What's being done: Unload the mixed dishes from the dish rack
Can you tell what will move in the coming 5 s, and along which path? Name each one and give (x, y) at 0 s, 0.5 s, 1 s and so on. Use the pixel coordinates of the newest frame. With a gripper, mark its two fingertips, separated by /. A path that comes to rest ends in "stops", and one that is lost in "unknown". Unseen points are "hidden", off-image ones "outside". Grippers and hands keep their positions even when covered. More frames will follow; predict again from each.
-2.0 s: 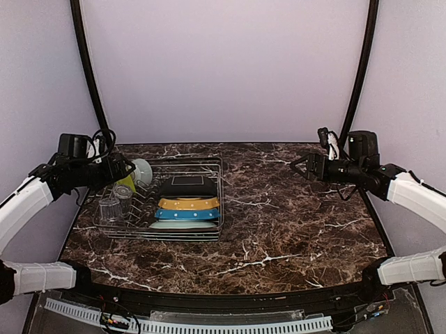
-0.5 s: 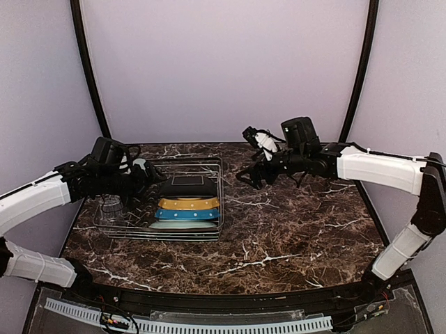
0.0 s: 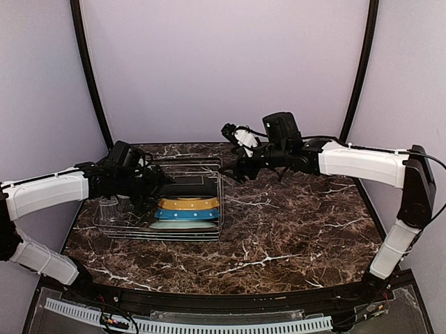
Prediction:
black square floral plate: (188, 187) (188, 187) (188, 186) (188, 185) (188, 183) (188, 183) (189, 182) (187, 172) (185, 161) (220, 147) (263, 138)
robot's left gripper: (157, 204)/(174, 181) (160, 197)/(177, 175) (163, 190)/(179, 166) (163, 185)/(177, 161) (163, 184)/(176, 159) (163, 180)/(175, 155) (148, 170)/(160, 144) (136, 165)/(149, 139) (134, 164)/(146, 139) (129, 160)/(142, 134) (127, 161)/(142, 137)
robot's right gripper: (220, 171)/(232, 152) (216, 176)/(226, 157) (210, 178)/(219, 159) (200, 187)/(205, 168) (198, 185)/(200, 172) (201, 175)/(201, 170) (199, 173)/(199, 171) (197, 172)/(197, 170) (197, 156)/(197, 154) (211, 135)/(212, 132) (275, 122)/(277, 120)

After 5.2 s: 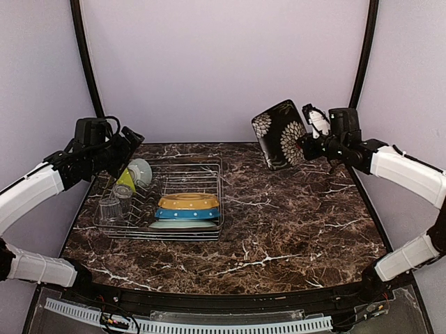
black square floral plate: (281, 135) (288, 153) (276, 165) (271, 169) (272, 171) stops
robot's left gripper: (127, 162)/(142, 138) (128, 163)/(143, 140) (127, 164)/(143, 141) (126, 164)/(142, 141) (124, 164)/(140, 141) (119, 164)/(136, 142) (118, 162)/(142, 151) (127, 161)/(149, 167) (143, 169)/(159, 183) (143, 163)/(159, 177) (143, 160)/(159, 174)
robot's right gripper: (299, 140)/(301, 140) (302, 164)/(304, 165) (289, 168)/(290, 169) (284, 175)/(285, 177) (281, 168)/(287, 174) (282, 171)/(293, 179) (288, 161)/(305, 168) (261, 158)/(273, 146) (228, 196)/(235, 173) (218, 200)/(224, 173) (218, 204)/(222, 175)

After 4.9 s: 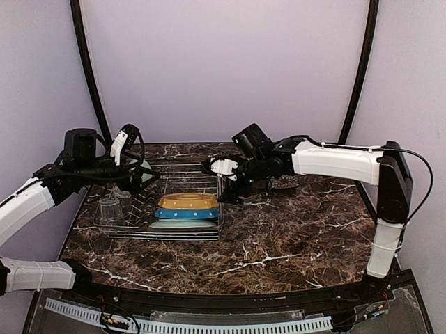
yellow polka-dot plate: (188, 202) (188, 202) (187, 202) (185, 202) (184, 202) (184, 202) (184, 202) (184, 202) (184, 201) (188, 194) (187, 192)
robot's left gripper: (143, 161)/(159, 175) (142, 156)/(158, 170) (142, 157)/(158, 170) (141, 156)/(157, 170) (135, 164)/(153, 183) (138, 179)/(149, 206) (144, 177)/(151, 204) (150, 184)/(155, 209) (152, 183)/(157, 208) (155, 173)/(163, 197) (156, 169)/(165, 193)
robot's right gripper: (220, 201)/(224, 173) (215, 205)/(218, 176) (215, 207)/(214, 178) (211, 207)/(208, 178) (211, 206)/(210, 177) (211, 204)/(210, 176) (211, 204)/(211, 176) (211, 204)/(211, 176) (211, 205)/(210, 177) (210, 207)/(209, 179) (206, 202)/(207, 181)

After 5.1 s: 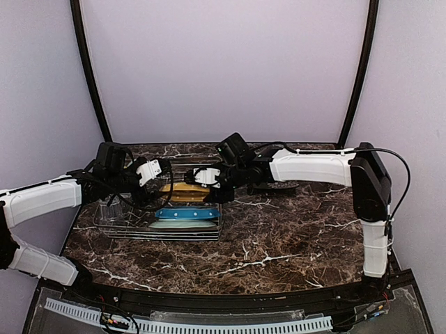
yellow polka-dot plate: (187, 192) (187, 191) (187, 190) (187, 191) (190, 181) (195, 159) (221, 141) (274, 136) (281, 149) (277, 159) (276, 160)
robot's left gripper: (156, 169)/(165, 193) (150, 160)/(163, 185) (135, 143)/(155, 164) (130, 139)/(152, 160) (125, 137)/(148, 156) (121, 136)/(145, 153) stops
robot's right gripper: (205, 201)/(206, 182) (198, 190)/(200, 176) (197, 186)/(198, 178) (196, 185)/(197, 179) (198, 181)/(199, 174) (199, 161)/(201, 154) (241, 123)/(246, 119) (290, 138)/(294, 138) (294, 151)/(297, 153) (289, 162)/(292, 165) (286, 161)/(290, 164)

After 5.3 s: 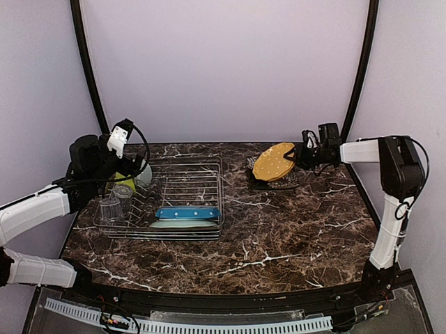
robot's left gripper: (120, 137)/(145, 151) (121, 137)/(146, 151) (121, 138)/(146, 152) (122, 138)/(147, 152) (122, 138)/(147, 152) (122, 138)/(147, 152) (123, 138)/(147, 152) (123, 138)/(148, 152) (127, 138)/(150, 155) (133, 151)/(150, 176) (138, 160)/(153, 185)
robot's right gripper: (285, 156)/(291, 161) (286, 160)/(293, 166) (289, 165)/(297, 170) (290, 170)/(299, 173) (292, 168)/(304, 172) (297, 166)/(306, 168) (297, 167)/(300, 168) (293, 168)/(296, 169) (290, 154)/(302, 157) (263, 135)/(276, 125) (228, 186)/(235, 157)

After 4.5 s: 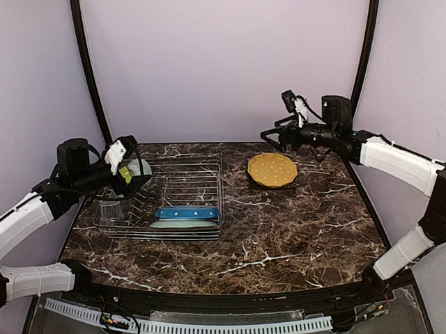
blue polka-dot plate: (187, 214) (187, 214) (187, 214) (187, 214) (185, 212) (183, 211) (182, 207) (181, 205) (182, 204) (181, 199) (178, 184)
robot's left gripper: (133, 151)/(150, 176) (138, 160)/(153, 185) (139, 161)/(154, 186) (139, 162)/(155, 187) (139, 160)/(155, 184) (139, 159)/(155, 184) (135, 157)/(153, 181) (130, 156)/(150, 177) (129, 155)/(149, 176) (127, 154)/(148, 175) (123, 151)/(145, 170)
robot's right gripper: (263, 135)/(276, 125) (228, 186)/(235, 157) (220, 215)/(223, 190) (216, 219)/(218, 199) (211, 215)/(213, 199) (202, 215)/(204, 199) (193, 207)/(195, 194) (191, 200)/(192, 192) (191, 198)/(192, 191) (191, 197)/(193, 190) (192, 181)/(194, 173)

